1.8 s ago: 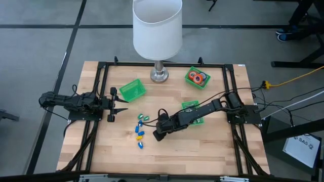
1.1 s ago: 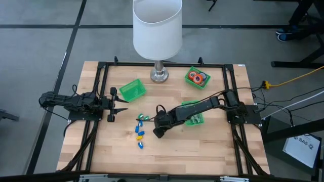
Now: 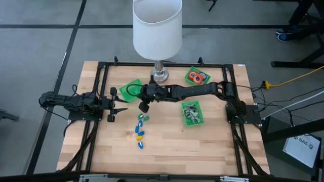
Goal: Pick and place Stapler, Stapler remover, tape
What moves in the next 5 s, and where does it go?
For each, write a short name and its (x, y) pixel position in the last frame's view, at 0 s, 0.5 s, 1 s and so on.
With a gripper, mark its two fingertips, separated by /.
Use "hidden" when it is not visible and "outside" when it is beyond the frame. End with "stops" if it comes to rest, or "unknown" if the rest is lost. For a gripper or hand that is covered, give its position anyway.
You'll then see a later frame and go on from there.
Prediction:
green capsule-shaped piece: hidden (132, 93) (131, 92) (128, 92) (127, 92) (126, 93) (126, 94) (127, 94) (130, 93) (131, 90) hidden
robot's left gripper: (128, 103)/(128, 108) (128, 106)/(127, 111) (128, 97)/(128, 101) (128, 91)/(130, 98) (129, 90)/(131, 97) (131, 92)/(132, 98) (132, 93)/(132, 95) (132, 94)/(132, 95) (133, 93)/(133, 94) (129, 89)/(130, 90) (130, 90)/(131, 92)
robot's right gripper: (138, 97)/(138, 95) (134, 94)/(135, 93) (131, 92)/(132, 91) (130, 92)/(131, 90) (128, 93)/(128, 91) (127, 92)/(127, 91) (127, 93)/(127, 92) (127, 94)/(128, 92) (135, 94)/(137, 88) (153, 102)/(154, 95) (173, 104)/(174, 96)

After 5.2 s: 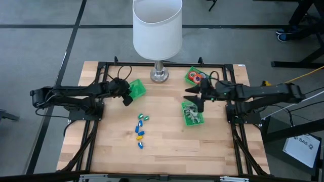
robot's left gripper: (130, 91)/(131, 92) (128, 90)/(129, 92) (131, 88)/(133, 92) (136, 85)/(138, 89) (137, 95)/(138, 99) (138, 109)/(138, 113) (141, 114)/(141, 120) (140, 112)/(141, 118) (140, 113)/(141, 118) (141, 114)/(141, 115) (140, 106)/(140, 108)
robot's right gripper: (183, 98)/(184, 92) (192, 98)/(192, 91) (199, 99)/(198, 92) (200, 100)/(200, 93) (202, 96)/(203, 89) stops

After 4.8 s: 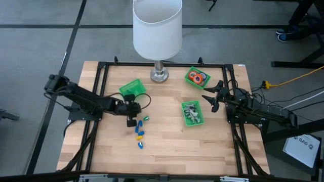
green capsule-shaped piece: hidden (139, 97) hidden hidden hidden hidden (137, 90) stops
robot's left gripper: (140, 110)/(140, 111) (138, 96)/(138, 98) (132, 85)/(132, 87) (130, 89)/(131, 90) (132, 90)/(133, 92) (132, 88)/(134, 92) (133, 88)/(135, 94) (140, 101)/(140, 107) (145, 111)/(145, 117) (144, 114)/(145, 120) (146, 115)/(146, 122)

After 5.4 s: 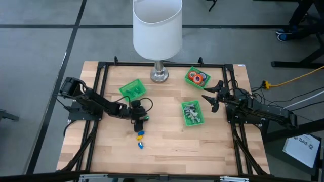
green capsule-shaped piece: (146, 118) (146, 115) (145, 110) (141, 97) (136, 86) hidden hidden (135, 88) stops
robot's left gripper: (147, 114)/(148, 120) (148, 116)/(148, 117) (147, 110)/(147, 112) (143, 97)/(143, 98) (135, 85)/(136, 86) (132, 84)/(133, 86) (131, 83)/(133, 86) (133, 84)/(135, 89) (137, 93)/(138, 98) (139, 105)/(138, 110) (138, 116)/(136, 121)

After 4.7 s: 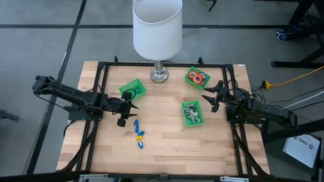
blue capsule-shaped piece: (136, 123) (136, 123) (136, 123) hidden hidden hidden hidden hidden hidden hidden (135, 82)
robot's left gripper: (138, 109)/(137, 114) (136, 122)/(134, 126) (136, 123)/(133, 126) (138, 122)/(134, 124) (140, 125)/(135, 126) (137, 125)/(134, 127) (134, 125)/(133, 126) (141, 111)/(140, 113) (143, 92)/(143, 94) (137, 82)/(138, 83) (134, 78)/(137, 81)

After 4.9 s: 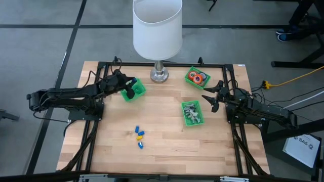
blue capsule-shaped piece: (134, 80) (137, 87) stops
robot's left gripper: (135, 78)/(136, 81) (134, 79)/(137, 84) (140, 100)/(140, 105) (136, 116)/(136, 120) (133, 119)/(135, 121) (132, 120)/(135, 123) (135, 121)/(137, 124) (136, 129)/(133, 133) (139, 126)/(134, 128) (139, 130)/(134, 131) (138, 133)/(134, 134)

